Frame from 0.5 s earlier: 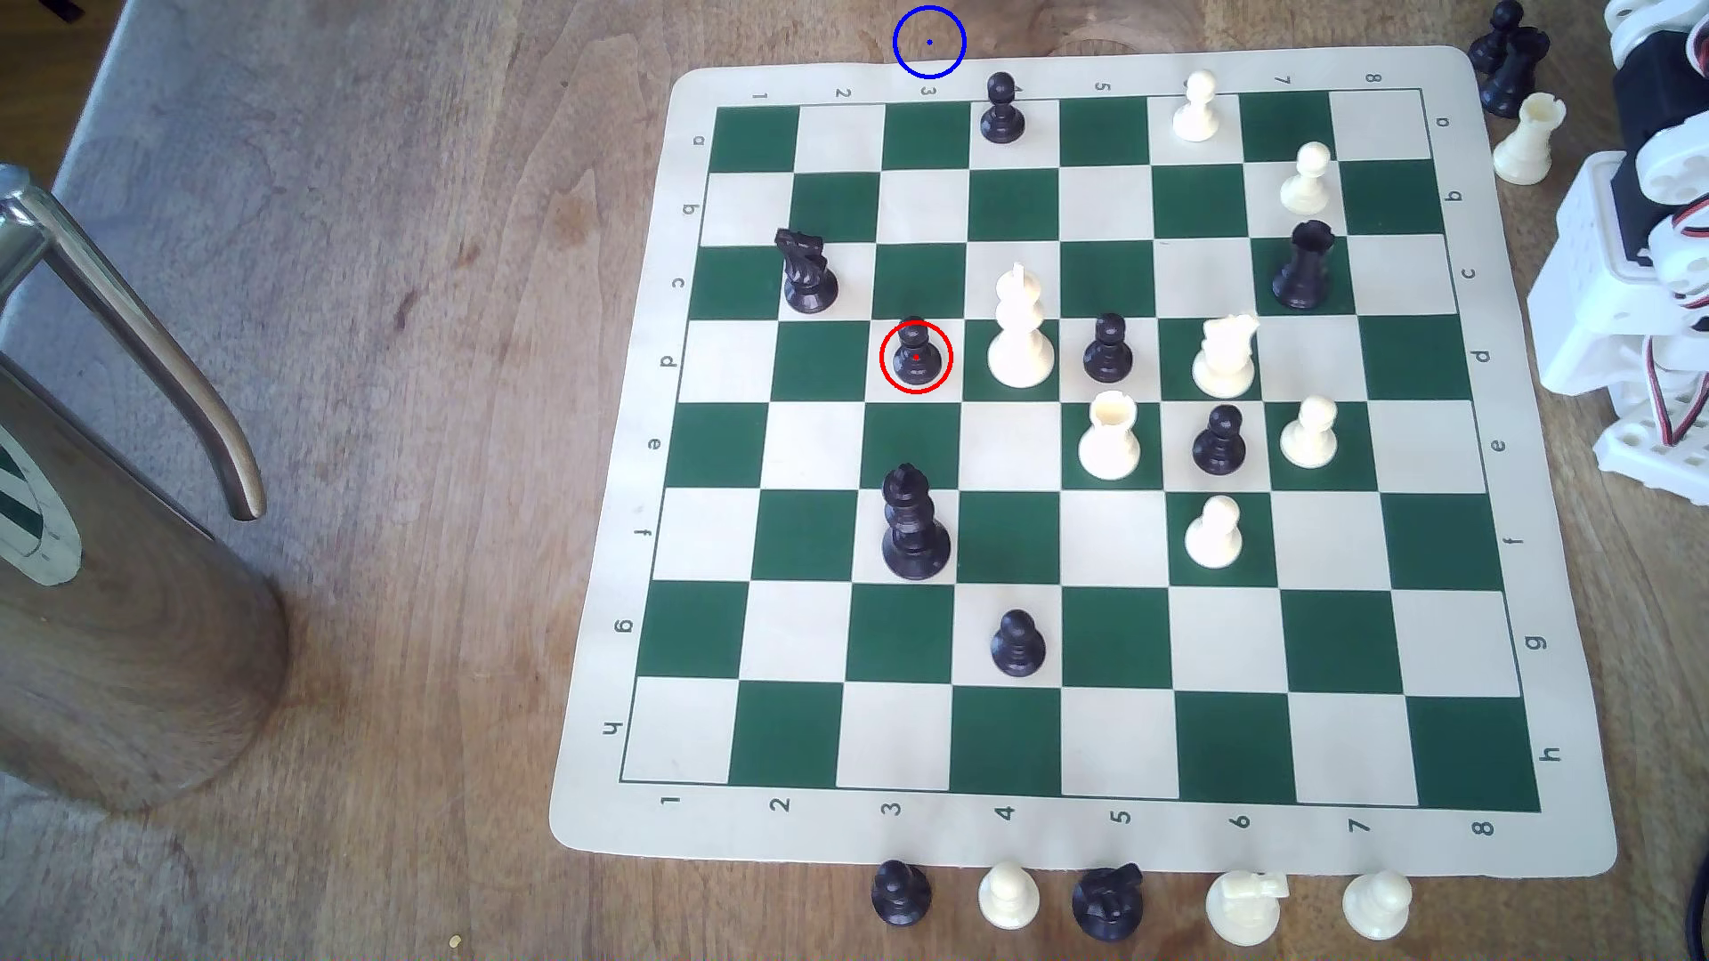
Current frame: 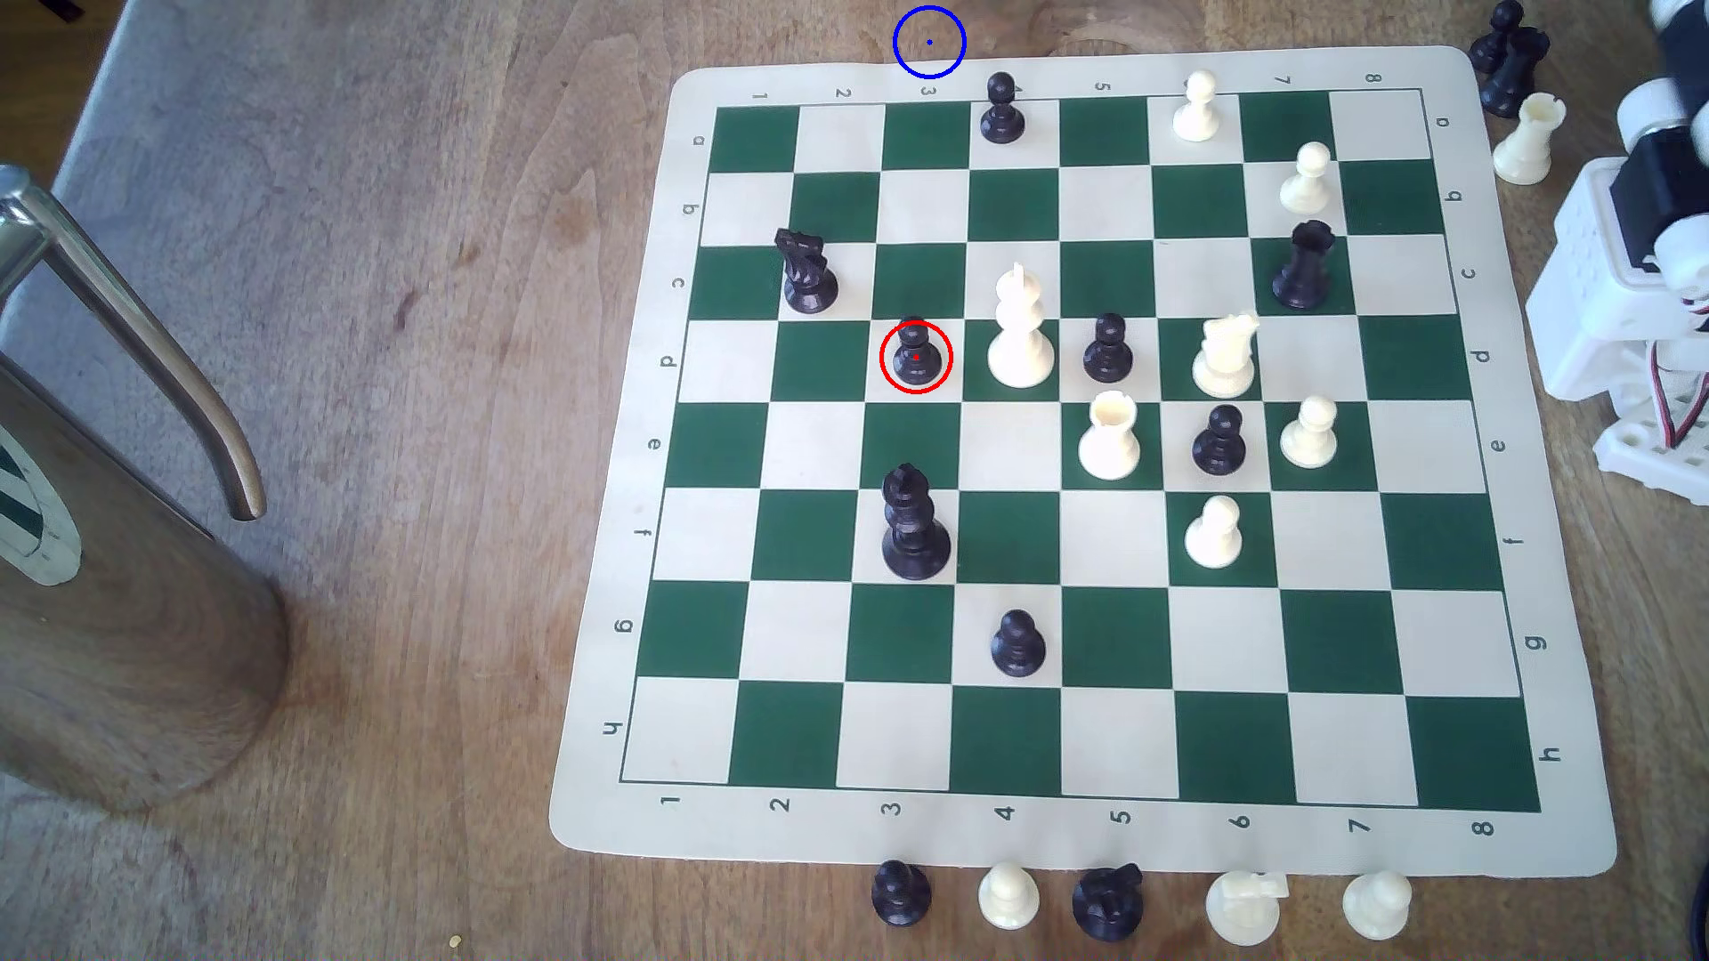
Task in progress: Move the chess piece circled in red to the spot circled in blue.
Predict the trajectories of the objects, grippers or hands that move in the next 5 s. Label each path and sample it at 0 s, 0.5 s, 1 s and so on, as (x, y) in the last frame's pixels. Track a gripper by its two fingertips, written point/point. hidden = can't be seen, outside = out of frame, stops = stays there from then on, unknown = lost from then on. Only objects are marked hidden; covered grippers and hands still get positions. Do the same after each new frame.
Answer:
black pawn: (916, 352) (916, 352) (916, 352) (916, 352) (916, 352) (916, 352) (916, 352) (916, 352) (916, 352) (915, 323) (913, 294)
gripper: outside outside (1069, 151)/(1069, 151) (1033, 246)/(1032, 223) (1039, 281)/(1039, 254) (959, 292)/(964, 243) (911, 333)/(921, 290) (903, 361)/(914, 320) (911, 377)/(921, 344) (898, 385)/(901, 373) (895, 321)/(900, 308)

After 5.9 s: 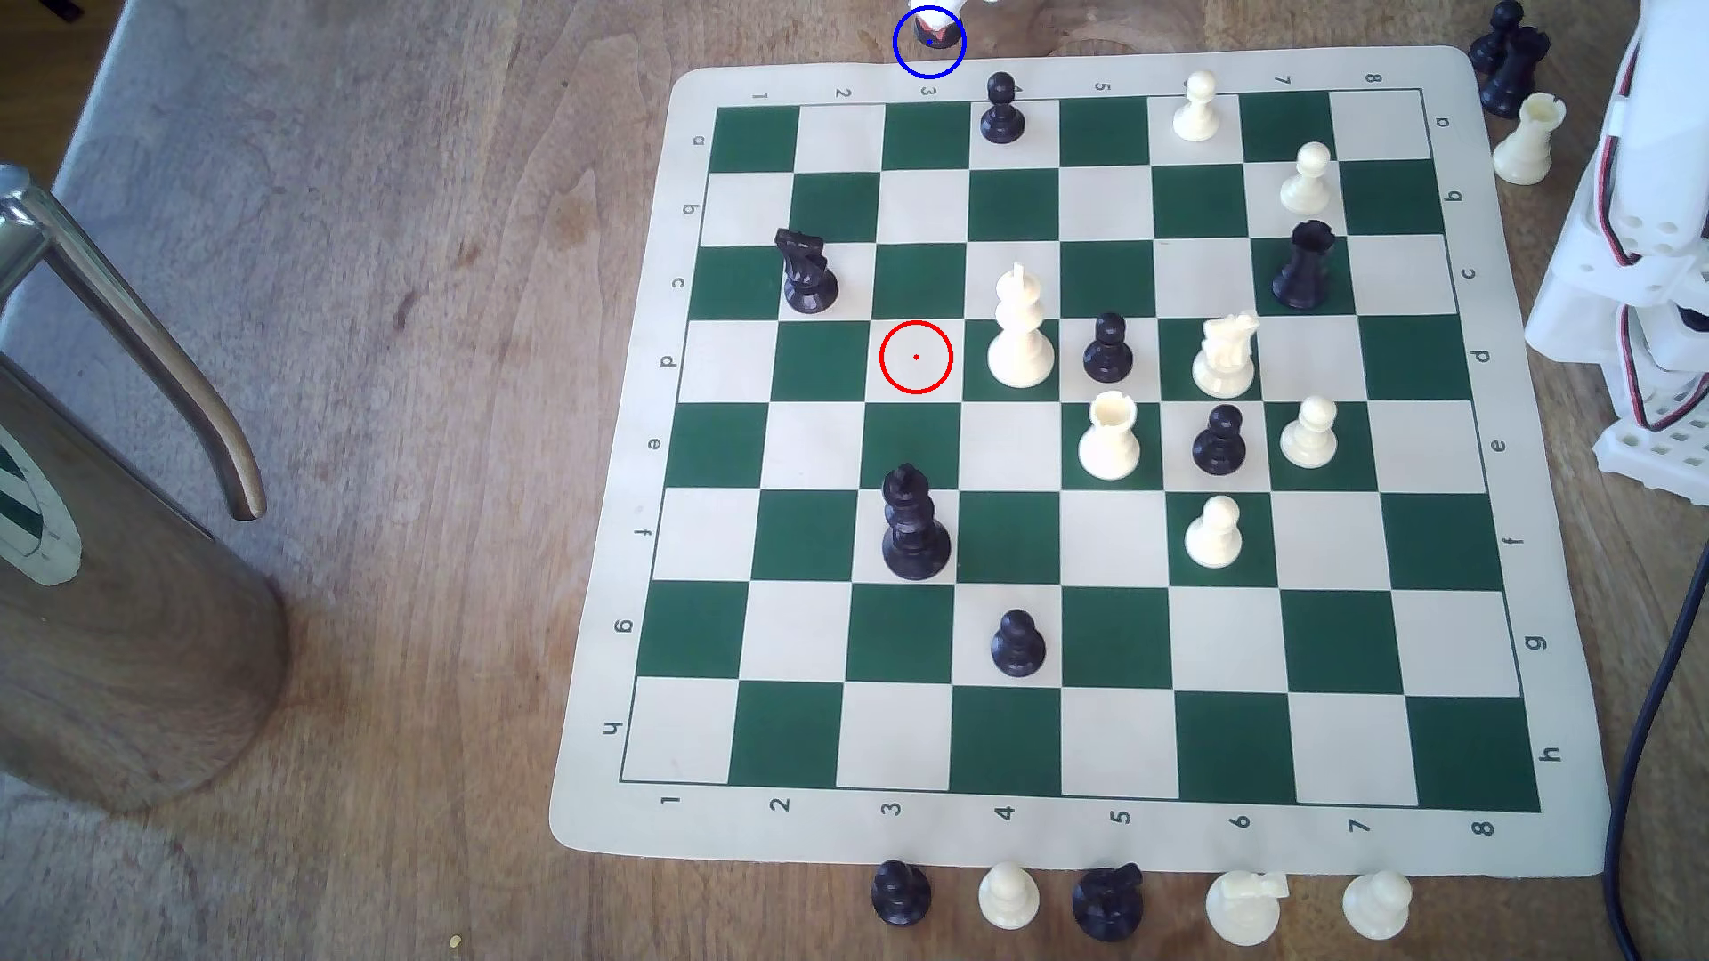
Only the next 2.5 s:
gripper: (918, 33)/(926, 24) (904, 50)/(912, 41) (905, 62)/(913, 53) (915, 68)/(923, 59) (909, 67)/(937, 37) (938, 59)/(967, 27)

